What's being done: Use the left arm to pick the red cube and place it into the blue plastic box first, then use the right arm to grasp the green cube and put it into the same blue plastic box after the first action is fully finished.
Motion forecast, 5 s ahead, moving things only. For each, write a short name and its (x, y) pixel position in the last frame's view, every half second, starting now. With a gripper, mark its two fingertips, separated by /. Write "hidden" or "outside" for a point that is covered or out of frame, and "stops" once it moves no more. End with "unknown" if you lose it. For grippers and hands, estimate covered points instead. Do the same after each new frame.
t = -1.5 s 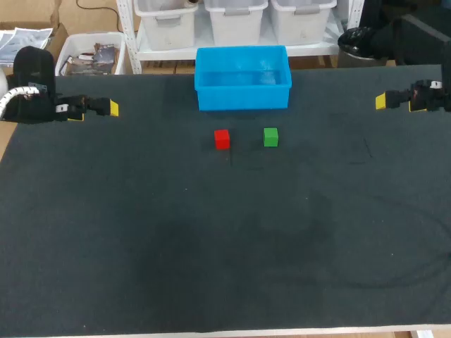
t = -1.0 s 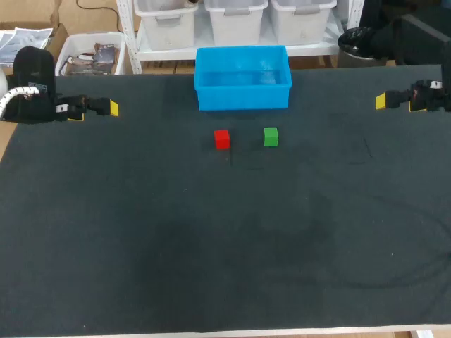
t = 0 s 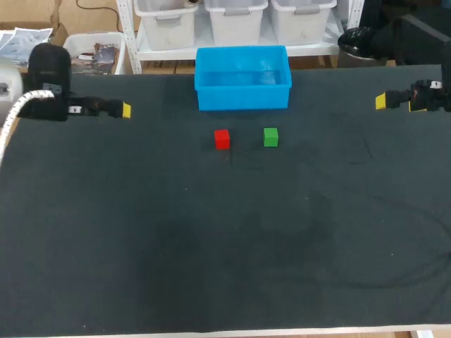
robot's left gripper: (92, 111)/(126, 113) (132, 107)/(169, 104) (154, 116)/(194, 114) (168, 118)/(211, 118) (181, 118)/(224, 114) (179, 119)/(222, 115) (187, 111)/(230, 105) (196, 114)/(238, 111) (195, 121)/(234, 120) (201, 134)/(239, 131) (198, 147)/(235, 144)

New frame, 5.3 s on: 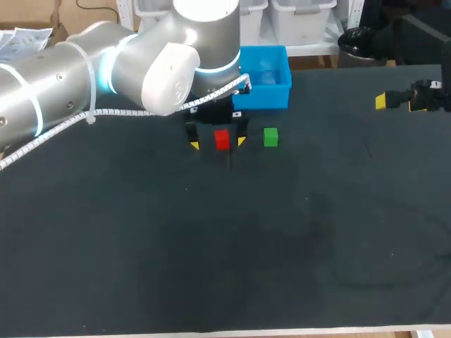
red cube: (222, 139) (221, 139) (220, 127) (220, 95) (220, 63) (223, 45) (225, 48) (225, 76) (224, 85) stops
robot's left gripper: (197, 147)/(235, 143) (207, 149)/(226, 147) (212, 134)/(225, 133) (209, 104)/(222, 103) (213, 69)/(227, 67) (216, 49)/(229, 46) (219, 54)/(231, 50) (220, 64)/(233, 59) (215, 63)/(249, 52) (209, 54)/(245, 54) (192, 57)/(227, 65)

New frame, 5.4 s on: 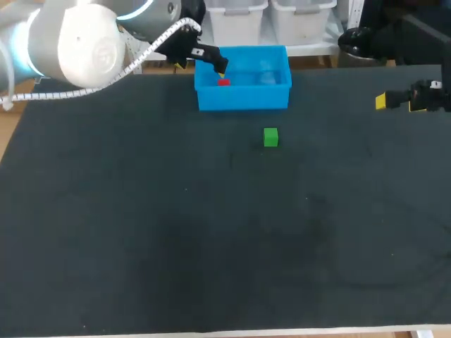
robot's left gripper: (185, 66)/(220, 74) (191, 83)/(222, 98) (175, 96)/(199, 113) (165, 101)/(187, 119) (160, 102)/(183, 121) stops
robot's right gripper: (378, 104)/(411, 106) (378, 104)/(411, 106) (378, 104)/(411, 106) (378, 104)/(411, 106) (378, 104)/(411, 106) (355, 105)/(388, 110) (265, 86)/(302, 89) (237, 78)/(276, 79) (237, 82)/(276, 81) (247, 92)/(288, 93) (246, 91)/(287, 92)

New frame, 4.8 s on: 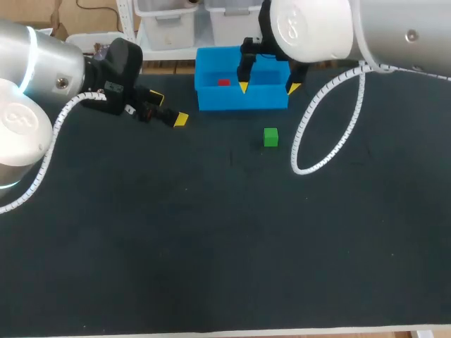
green cube: (271, 137) (271, 137) (271, 137) (271, 137) (271, 137) (271, 137) (271, 137) (271, 137) (272, 130) (276, 113) (278, 80)
robot's right gripper: (246, 91)/(287, 91) (247, 92)/(287, 92) (259, 98)/(300, 95) (248, 103)/(289, 100) (251, 118)/(290, 115) (258, 130)/(297, 127) (253, 141)/(290, 137) (253, 141)/(290, 137) (263, 142)/(276, 141) (269, 127)/(283, 126) (271, 79)/(285, 77)

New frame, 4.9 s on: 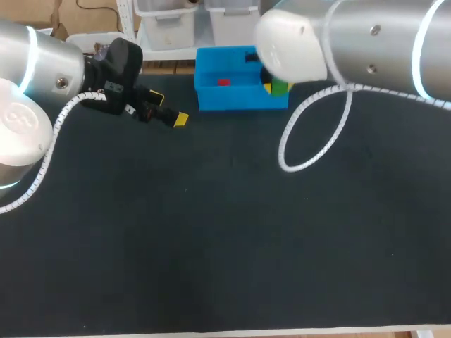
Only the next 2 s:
green cube: (279, 86) (273, 55) (264, 47) (261, 49) (262, 57)
robot's right gripper: (272, 89)/(285, 88) (264, 58)/(277, 55) (253, 50)/(265, 48) (252, 52)/(264, 52) (254, 62)/(265, 61)

